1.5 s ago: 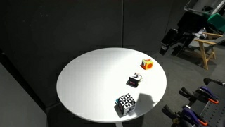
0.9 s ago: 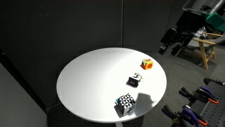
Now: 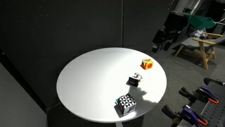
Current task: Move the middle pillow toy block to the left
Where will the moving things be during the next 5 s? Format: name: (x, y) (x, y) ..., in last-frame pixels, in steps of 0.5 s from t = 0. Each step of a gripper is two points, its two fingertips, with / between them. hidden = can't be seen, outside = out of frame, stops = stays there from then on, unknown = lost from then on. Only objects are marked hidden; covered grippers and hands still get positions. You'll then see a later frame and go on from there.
gripper: (165, 51)/(154, 53) (158, 55)/(148, 58) (151, 58)/(144, 62) (146, 61)/(140, 66) (146, 61)/(140, 66) (145, 63)/(139, 68) (141, 65)/(135, 70) (140, 67)/(134, 73) (139, 71)/(134, 77) (138, 72)/(132, 78) (139, 73)/(133, 79)

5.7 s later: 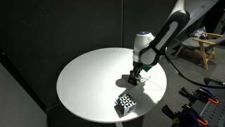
black and green checkered plush block: (134, 79) (135, 74) (136, 68) (137, 66) (137, 66) (140, 66) (144, 66) (148, 68) (153, 69) (154, 70) (155, 72)
gripper: (138, 75)/(133, 79) (137, 73)/(133, 74) (138, 66)/(135, 66) (139, 65)/(136, 65) (139, 65)/(136, 65) (141, 64)/(138, 64) (146, 65)/(143, 65) (151, 66)/(148, 66) (155, 68)/(152, 67) (159, 69)/(153, 68) (162, 69)/(151, 66)

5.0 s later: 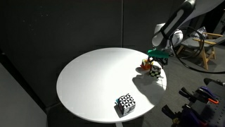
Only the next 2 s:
gripper: (162, 69)/(151, 66) (160, 66)/(149, 64) (157, 63)/(146, 63) (153, 65)/(143, 67) (152, 66)/(144, 71)

